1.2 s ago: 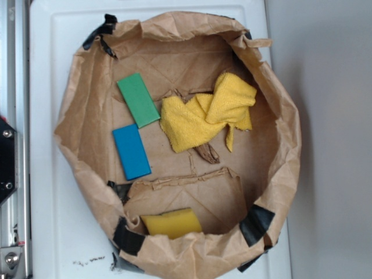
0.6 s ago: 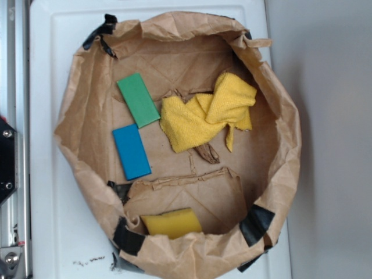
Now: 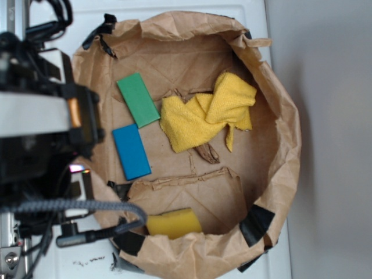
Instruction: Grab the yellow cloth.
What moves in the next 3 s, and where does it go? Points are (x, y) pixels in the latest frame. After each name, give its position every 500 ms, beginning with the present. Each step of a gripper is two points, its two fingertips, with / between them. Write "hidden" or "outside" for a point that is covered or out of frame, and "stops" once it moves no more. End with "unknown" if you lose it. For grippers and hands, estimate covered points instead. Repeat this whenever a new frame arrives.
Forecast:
robot's right gripper: (71, 102)/(87, 191) (70, 102)/(86, 191) (152, 103)/(169, 177) (197, 95)/(214, 152) (205, 87)/(223, 136) (203, 112)/(215, 138) (207, 121)/(216, 139)

